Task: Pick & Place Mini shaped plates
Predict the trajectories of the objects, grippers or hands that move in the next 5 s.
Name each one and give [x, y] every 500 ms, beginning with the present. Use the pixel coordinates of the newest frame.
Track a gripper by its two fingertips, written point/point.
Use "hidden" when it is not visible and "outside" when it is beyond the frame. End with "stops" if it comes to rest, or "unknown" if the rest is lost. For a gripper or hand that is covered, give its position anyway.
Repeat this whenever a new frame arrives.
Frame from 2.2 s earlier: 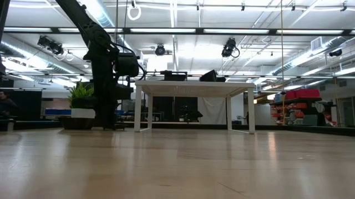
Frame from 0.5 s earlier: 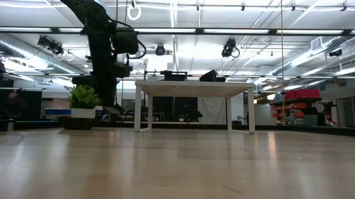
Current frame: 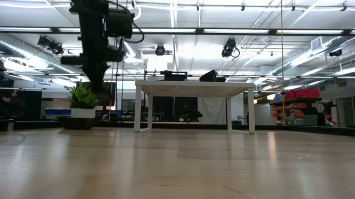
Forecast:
small black square dish: [104, 95] [123, 65] [146, 60] [169, 56] [177, 59] [175, 67] [172, 76] stops
robot's left gripper: [99, 90]/[99, 90] [122, 61]/[122, 61] [147, 50]/[147, 50] [173, 48]/[173, 48] [177, 58]/[177, 58] [176, 62]/[176, 63] [175, 73]/[174, 73] [175, 73]/[174, 73] [174, 72]/[173, 73] [174, 69]/[174, 71] [160, 61]/[159, 62]

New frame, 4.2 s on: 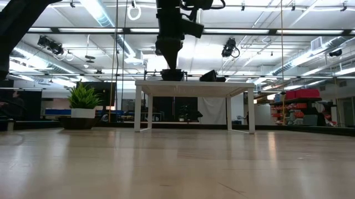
robot's left gripper: [174, 69]/[174, 71] [170, 69]/[170, 71] [158, 57]/[157, 58] [128, 64]/[127, 65] [89, 75]/[90, 75] [90, 83]/[93, 83] [79, 98]/[84, 99] [86, 108]/[93, 109] [84, 116]/[91, 119] [81, 121]/[87, 124] [86, 121]/[88, 122]

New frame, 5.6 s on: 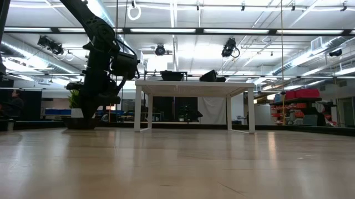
small black oblong dish: [80, 123] [82, 122] [88, 114] [95, 96] [111, 76] [130, 61] [156, 55] [178, 53] [191, 53] [204, 54] [207, 60]
robot's left gripper: [88, 121]/[88, 121] [86, 118]/[86, 118] [94, 110]/[94, 111] [98, 95]/[98, 95] [112, 70]/[112, 70] [131, 56]/[131, 56] [153, 52]/[153, 52] [175, 49]/[175, 49] [191, 48]/[191, 49] [200, 51]/[200, 52] [204, 56]/[204, 56]

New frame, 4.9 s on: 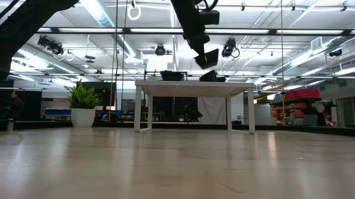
small black oblong dish: [207, 59] [209, 63] [212, 69] [212, 71] [213, 72] [213, 74] [212, 74] [212, 74] [212, 76] stops
robot's left gripper: [203, 55]/[203, 56] [205, 60]/[206, 61] [209, 66]/[209, 66] [208, 68]/[208, 68] [208, 69]/[208, 69] [209, 72]/[209, 72] [208, 72]/[208, 72] [209, 72]/[209, 73] [208, 72]/[209, 74] [207, 69]/[208, 72] [205, 62]/[206, 65]

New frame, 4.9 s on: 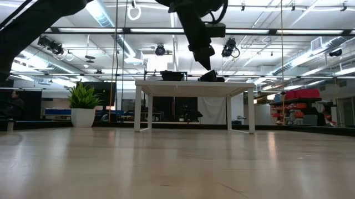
robot's left gripper: [208, 66]/[209, 69] [197, 52]/[198, 54] [202, 53]/[202, 53] [216, 31]/[216, 31] [181, 21]/[181, 21] [142, 39]/[142, 39] [114, 45]/[114, 45] [95, 42]/[95, 42] [88, 38]/[88, 38] [80, 43]/[80, 43] [79, 38]/[79, 38]

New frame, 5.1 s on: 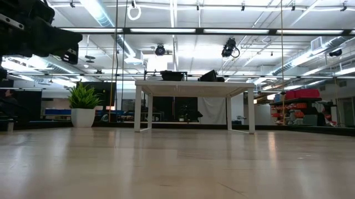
robot's left gripper: [80, 38]/[80, 38] [86, 47]/[85, 47] stops
robot's right gripper: outside outside outside outside outside outside [278, 13]/[277, 15] [275, 35]/[274, 36] [276, 60]/[275, 61] [275, 70]/[275, 71] [275, 70]/[274, 71]

